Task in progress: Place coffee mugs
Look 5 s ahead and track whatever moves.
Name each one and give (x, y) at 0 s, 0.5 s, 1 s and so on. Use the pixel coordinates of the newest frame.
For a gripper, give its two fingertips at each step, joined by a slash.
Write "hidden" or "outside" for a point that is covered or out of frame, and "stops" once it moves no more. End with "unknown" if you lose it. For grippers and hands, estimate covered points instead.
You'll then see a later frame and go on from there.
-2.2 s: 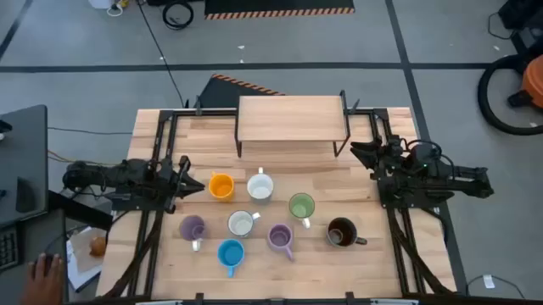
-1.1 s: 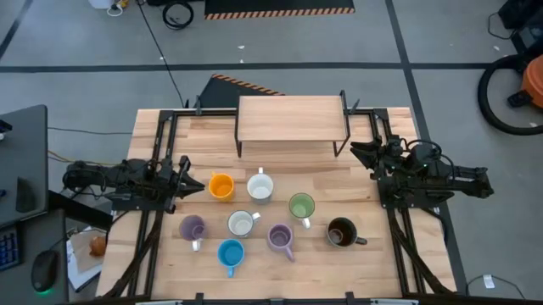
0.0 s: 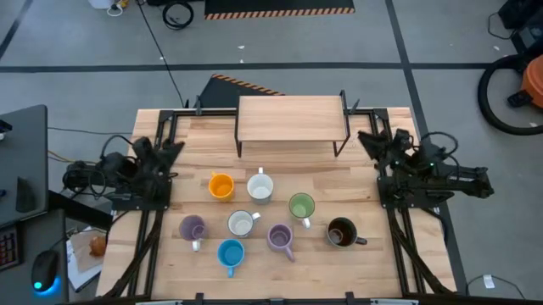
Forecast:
robot's left gripper: (185, 142)/(184, 142) (179, 130)/(178, 131) (171, 123)/(170, 123) (172, 126)/(171, 126) (187, 132)/(187, 134) (191, 135)/(192, 137) (190, 137)/(190, 139) (184, 132)/(186, 136) stops
robot's right gripper: (358, 134)/(359, 130) (382, 118)/(377, 117) (381, 117)/(376, 116) (341, 128)/(340, 125) (313, 158)/(315, 154) (296, 184)/(299, 178) (269, 194)/(269, 183) (253, 199)/(252, 186) (258, 203)/(255, 190) (265, 204)/(263, 192) (266, 205)/(263, 197)

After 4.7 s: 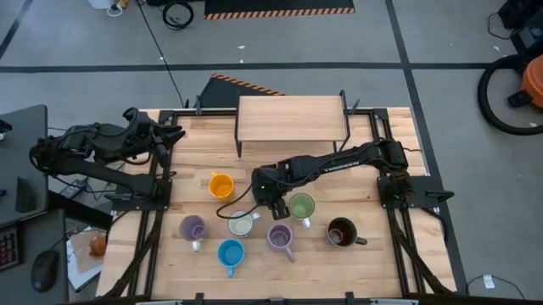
grey-blue mug with white interior: hidden hidden hidden hidden (266, 181) (270, 172) (279, 155) (290, 135) (304, 114) (314, 96) (317, 91)
robot's left gripper: (184, 128)/(187, 132) (184, 128)/(187, 131) (184, 128)/(187, 131) (184, 128)/(187, 131) (184, 128)/(187, 131) (183, 126)/(186, 130) (183, 124)/(186, 128) (190, 129)/(193, 133) (221, 145)/(222, 149) (232, 107)/(235, 109) (240, 104)/(243, 106)
robot's right gripper: (266, 205)/(263, 195) (264, 205)/(262, 197) (264, 202)/(263, 199) (266, 201)/(265, 199) (267, 197)/(266, 194) (272, 185)/(271, 182) (285, 163)/(285, 160) (294, 151)/(293, 148) (306, 124)/(306, 121) (319, 101)/(319, 98) (320, 100)/(320, 98)

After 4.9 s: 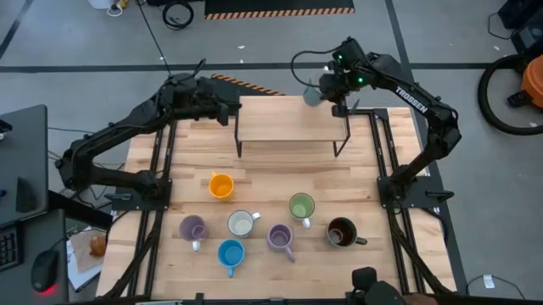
grey-blue mug with white interior: (316, 91) (320, 92) (323, 97) (327, 106) (329, 106) (331, 104) (331, 101) (332, 98) stops
robot's left gripper: (240, 104)/(242, 105) (242, 107)/(244, 109) (242, 108)/(244, 110) (243, 109)/(245, 111) (243, 110)/(245, 112) (244, 112)/(245, 114) (244, 112)/(245, 114) (243, 114)/(245, 116) (244, 114)/(246, 117) (244, 114)/(246, 116) (245, 104)/(247, 106)
robot's right gripper: (320, 99)/(320, 97) (322, 104)/(322, 101) (326, 102)/(326, 100) (330, 113)/(329, 111) (330, 116)/(330, 112) (334, 112)/(334, 105) (337, 105)/(337, 99) (335, 105)/(336, 99) (334, 103)/(335, 96) (322, 80)/(324, 73) (307, 104)/(308, 99)

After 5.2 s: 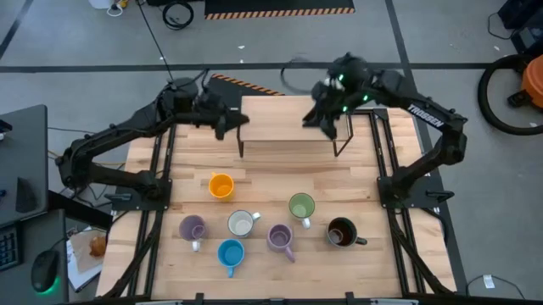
yellow mug: (221, 186) (221, 186) (221, 186) (221, 186) (221, 186) (221, 186) (224, 175) (230, 160) (243, 146) (255, 133) (264, 124)
robot's left gripper: (250, 121)/(250, 123) (233, 180)/(234, 183) (227, 191)/(230, 194) (226, 188)/(231, 195) (226, 192)/(231, 198) (228, 197)/(228, 198) (216, 193)/(216, 193) (223, 160)/(223, 161) (246, 135)/(246, 135) (268, 123)/(268, 123) (255, 128)/(255, 129)
robot's right gripper: (302, 129)/(302, 123) (314, 162)/(316, 156) (319, 175)/(320, 168) (326, 176)/(326, 169) (328, 174)/(328, 167) (328, 174)/(328, 167) (330, 171)/(330, 164) (333, 167)/(334, 160) (335, 166)/(336, 160) (347, 154)/(349, 148) (336, 141)/(338, 134)

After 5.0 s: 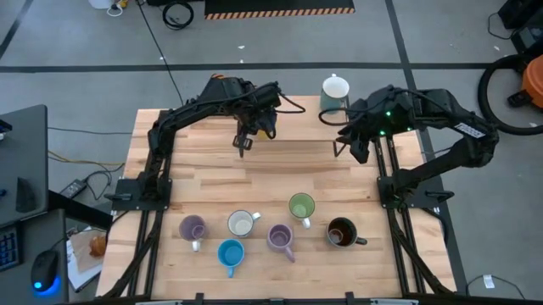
robot's left gripper: (255, 128)/(255, 129) (254, 129)/(254, 130) (254, 127)/(253, 129) (254, 125)/(254, 129) (260, 122)/(259, 128) (262, 116)/(262, 124) (269, 108)/(271, 116) (273, 122)/(275, 129) (272, 135)/(273, 142) (240, 138)/(241, 145) (223, 139)/(224, 146)
robot's right gripper: (336, 141)/(338, 134) (333, 138)/(335, 132) (333, 140)/(335, 134) (333, 140)/(335, 134) (333, 140)/(335, 134) (333, 138)/(335, 132) (312, 143)/(313, 136) (308, 146)/(307, 138) (300, 140)/(300, 133) (271, 141)/(272, 135) (264, 137)/(265, 131)

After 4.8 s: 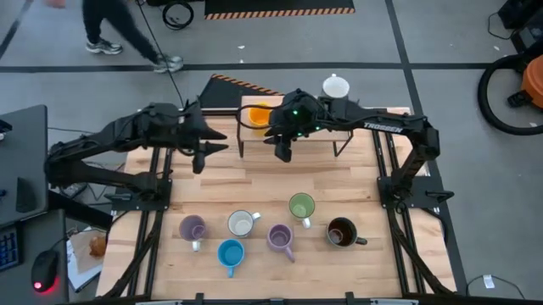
yellow mug: (261, 119) (261, 119) (262, 119) (262, 119) (263, 119) (268, 114) (274, 110) (275, 109) (275, 109) (278, 110) (283, 106)
robot's left gripper: (228, 139)/(228, 146) (218, 134)/(220, 140) (214, 126)/(217, 131) (214, 125)/(217, 130) (214, 125)/(217, 130) (214, 125)/(217, 130) (214, 125)/(217, 130) (216, 123)/(219, 128) stops
robot's right gripper: (264, 142)/(265, 136) (261, 128)/(262, 121) (261, 129)/(261, 122) (263, 128)/(263, 119) (266, 125)/(266, 118) (271, 119)/(272, 113) (275, 114)/(275, 108) (271, 114)/(272, 108) (272, 116)/(273, 110) (274, 119)/(275, 115) (281, 111)/(281, 109)

